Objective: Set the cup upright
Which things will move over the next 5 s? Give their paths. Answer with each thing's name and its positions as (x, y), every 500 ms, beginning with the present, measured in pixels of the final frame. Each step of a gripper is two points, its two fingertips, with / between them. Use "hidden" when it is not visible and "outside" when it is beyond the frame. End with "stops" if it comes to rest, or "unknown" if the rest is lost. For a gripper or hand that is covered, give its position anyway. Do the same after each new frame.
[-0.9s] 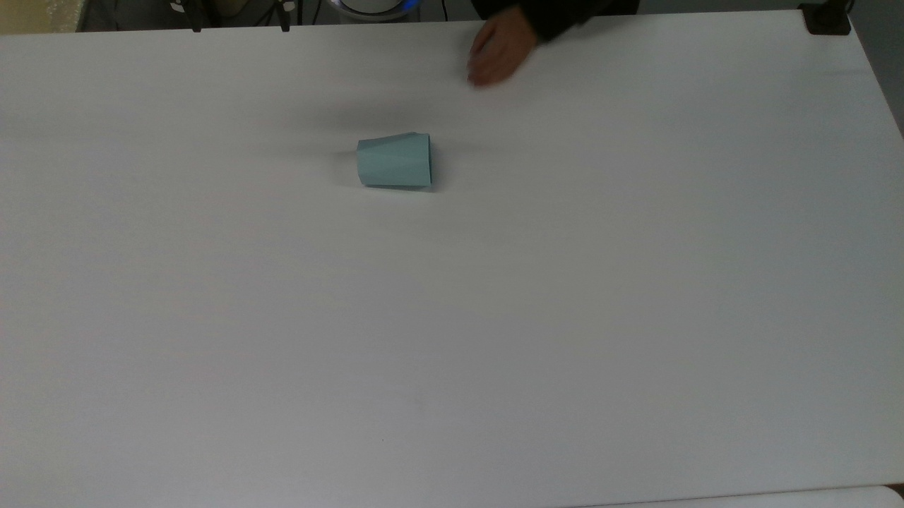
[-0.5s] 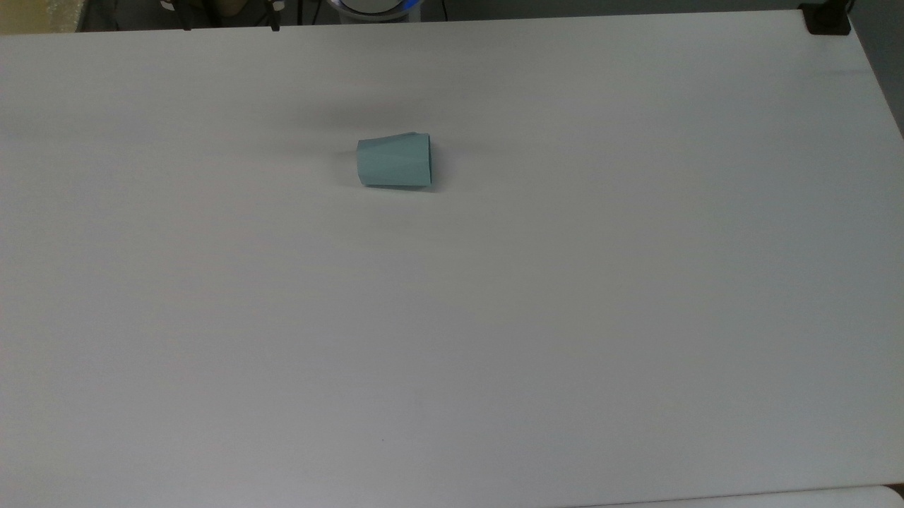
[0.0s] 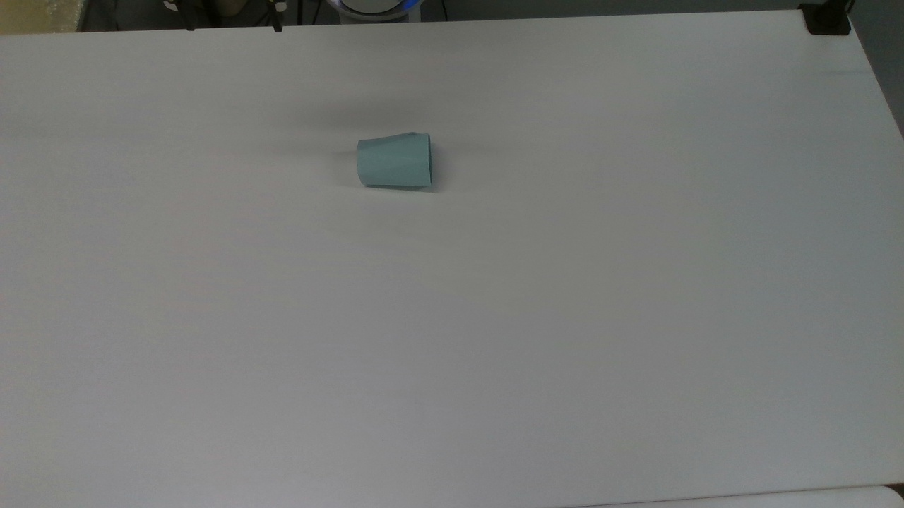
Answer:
teal faceted cup: (395, 161) (395, 161) (395, 161) (395, 161) (395, 161) (395, 161) (392, 161) (388, 161) (388, 161) (402, 144) (396, 144)
black two-finger gripper: (191, 28)/(278, 30) (301, 28)/(389, 40) (411, 45)/(481, 72) (449, 89)/(497, 122) (426, 119)/(465, 153) (392, 127)/(424, 162) (385, 139)/(402, 157) (384, 145)/(391, 154) (384, 148)/(390, 155) (388, 129)/(393, 135) (366, 129)/(374, 132)

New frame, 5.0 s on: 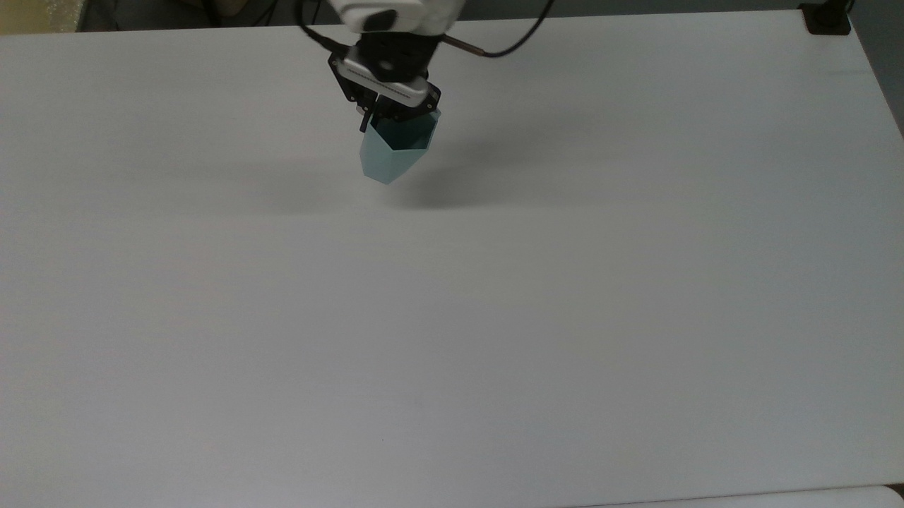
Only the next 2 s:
teal faceted cup: (395, 144) (380, 163) (373, 173) (374, 179) (374, 182)
black two-finger gripper: (363, 130)/(371, 133) (348, 156)/(355, 154) (342, 169)/(349, 166) (344, 176)/(351, 173) (334, 171)/(358, 176)

